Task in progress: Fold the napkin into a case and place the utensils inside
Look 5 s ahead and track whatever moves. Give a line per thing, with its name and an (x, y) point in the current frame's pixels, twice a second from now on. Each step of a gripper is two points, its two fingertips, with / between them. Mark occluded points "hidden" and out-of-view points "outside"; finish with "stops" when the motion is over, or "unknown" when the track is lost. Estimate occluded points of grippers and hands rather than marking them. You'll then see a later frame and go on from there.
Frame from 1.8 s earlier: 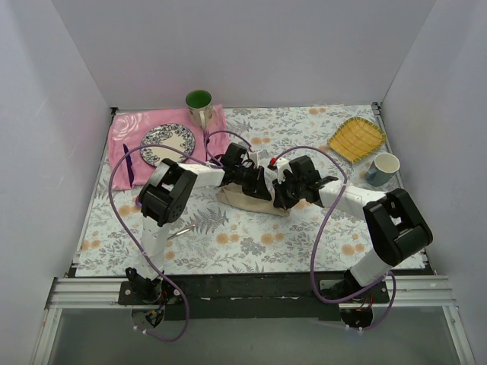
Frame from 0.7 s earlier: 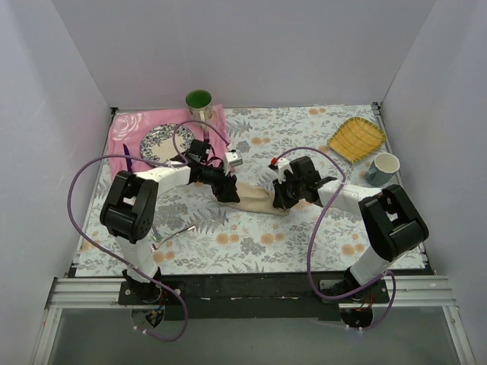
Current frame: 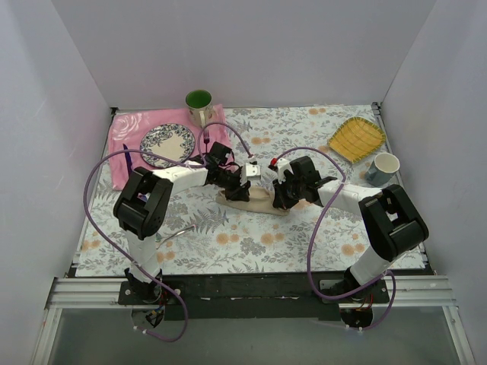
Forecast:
beige napkin: (253, 200) (253, 200) (255, 200) (255, 200) (254, 207) (254, 212) (256, 210) (259, 209) stops
robot's left gripper: (249, 198)/(249, 200) (250, 197)/(251, 199) (251, 197)/(251, 199) (251, 197)/(251, 199) (251, 202)/(251, 204) (250, 212)/(250, 213) (251, 206)/(251, 207) (250, 205)/(251, 206) (253, 202)/(254, 203) stops
robot's right gripper: (275, 204)/(275, 204) (271, 206)/(274, 204) (266, 190)/(270, 188) (259, 186)/(265, 184) (256, 192)/(256, 192) (254, 204)/(254, 204) (254, 205)/(254, 205) (254, 202)/(254, 201) (262, 200)/(265, 198) (263, 190)/(267, 188) (260, 194)/(264, 193)

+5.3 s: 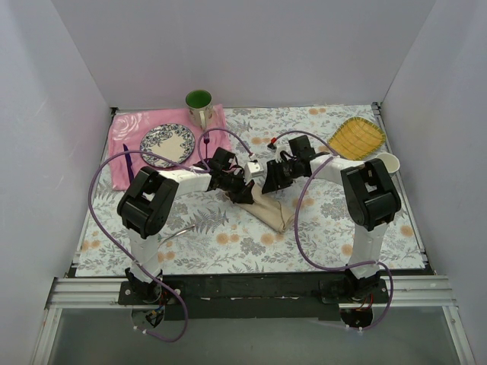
beige napkin: (260, 208) (259, 210) (254, 215) (253, 217) (253, 217) (254, 217) (255, 216) (253, 217) (251, 219) stops
robot's left gripper: (253, 202)/(253, 203) (252, 203)/(252, 204) (252, 208)/(252, 209) (249, 212)/(249, 213) (249, 211)/(250, 213) (251, 211)/(251, 212) (252, 210)/(253, 211) (252, 208)/(252, 209) (234, 183)/(239, 186) (235, 212)/(237, 212) (241, 210)/(242, 209)
robot's right gripper: (262, 192)/(266, 190) (261, 195)/(261, 195) (253, 205)/(253, 205) (252, 207)/(252, 207) (250, 204)/(250, 204) (255, 203)/(261, 199) (258, 209)/(263, 205) (260, 208)/(260, 208) (258, 209)/(258, 209) (252, 214)/(252, 214) (251, 214)/(251, 214)

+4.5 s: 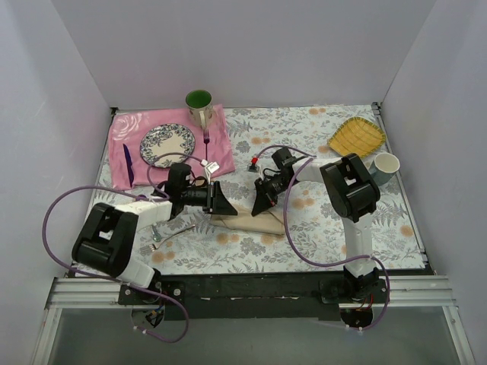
beige napkin: (248, 221) (247, 219) (245, 211) stops
robot's left gripper: (235, 213)/(238, 213) (240, 211)/(242, 210) (231, 202)/(234, 199) (239, 206)/(241, 204) (239, 211)/(239, 210) (239, 211)/(239, 210) (239, 211)/(239, 210) (239, 211)/(239, 210) (240, 210)/(241, 208) (243, 217)/(245, 215) (232, 210)/(235, 207)
robot's right gripper: (252, 214)/(252, 214) (251, 214)/(251, 214) (249, 203)/(249, 203) (248, 203)/(248, 203) (246, 190)/(250, 183) (267, 205)/(269, 205) (265, 208)/(267, 209) (249, 208)/(250, 208) (252, 217)/(252, 218) stops

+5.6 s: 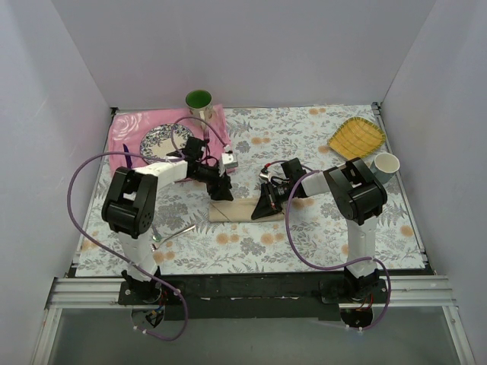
beige napkin: (247, 211) (247, 211) (247, 211) (247, 200) (243, 175) (247, 183) (252, 198) hidden (258, 214) (260, 222) (261, 219)
robot's left gripper: (232, 188)/(234, 199) (246, 197)/(247, 206) (248, 204)/(248, 206) (249, 201)/(249, 202) (245, 172)/(246, 174) (249, 192)/(250, 195) (254, 209)/(255, 212) (264, 212)/(266, 229) (250, 245)/(250, 250) (237, 227)/(238, 230) (234, 186)/(241, 192)
robot's right gripper: (252, 217)/(253, 217) (252, 216)/(253, 217) (252, 216)/(253, 217) (253, 197)/(255, 197) (277, 156)/(280, 157) (279, 160)/(281, 160) (277, 169)/(279, 169) (272, 187)/(275, 186) (265, 193)/(268, 192) (275, 222)/(277, 221) (268, 229)/(272, 224)

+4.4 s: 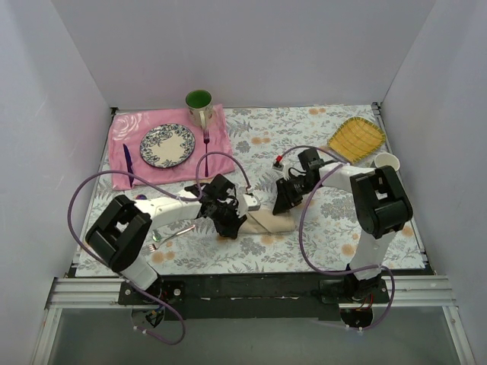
iridescent purple spoon: (148, 217) (148, 217) (148, 217) (148, 217) (148, 217) (148, 217) (148, 217) (148, 217) (148, 217) (150, 213) (165, 185)
robot's left gripper: (235, 235)/(236, 238) (243, 191)/(246, 194) (217, 151)/(234, 161) (211, 157)/(227, 155) (210, 160)/(225, 157) (207, 167)/(222, 164) (180, 170)/(197, 164) (161, 206)/(168, 210) (139, 208)/(152, 205) (143, 213)/(153, 209) (164, 197)/(165, 197)
robot's right gripper: (273, 213)/(275, 212) (269, 236)/(271, 233) (259, 208)/(265, 193) (244, 235)/(248, 229) (243, 241)/(249, 239) (241, 204)/(246, 198) (243, 201)/(250, 200) (245, 184)/(253, 174) (257, 188)/(269, 177) (256, 181)/(269, 169) (254, 172)/(268, 161)

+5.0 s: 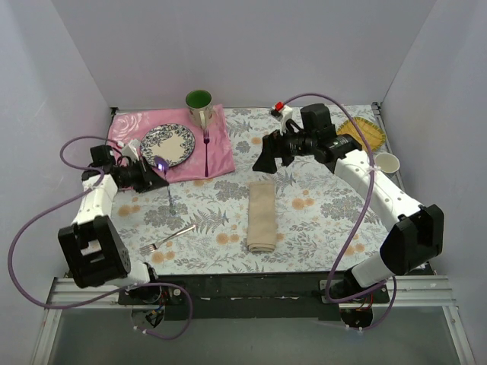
iridescent purple spoon: (167, 183) (220, 133) (226, 132) (234, 132) (243, 126) (251, 121) (258, 118) (266, 112) (267, 118) (265, 120) (261, 118)
robot's left gripper: (169, 184)/(169, 183) (222, 136)/(223, 136) (228, 134)/(229, 134) (239, 136)/(240, 136) (225, 130)/(237, 127) (209, 122)/(216, 120) (237, 129)/(242, 130) (254, 141)/(261, 144) (259, 149)/(269, 158) (256, 145)/(263, 152) (217, 127)/(232, 135)
robot's right gripper: (253, 167)/(267, 156) (245, 141)/(259, 132) (238, 157)/(250, 146) (233, 153)/(241, 145) (238, 144)/(238, 144) (249, 135)/(249, 135) (254, 135)/(254, 135) (261, 124)/(261, 124) (261, 128)/(261, 128) (257, 132)/(257, 132) (261, 134)/(261, 134)

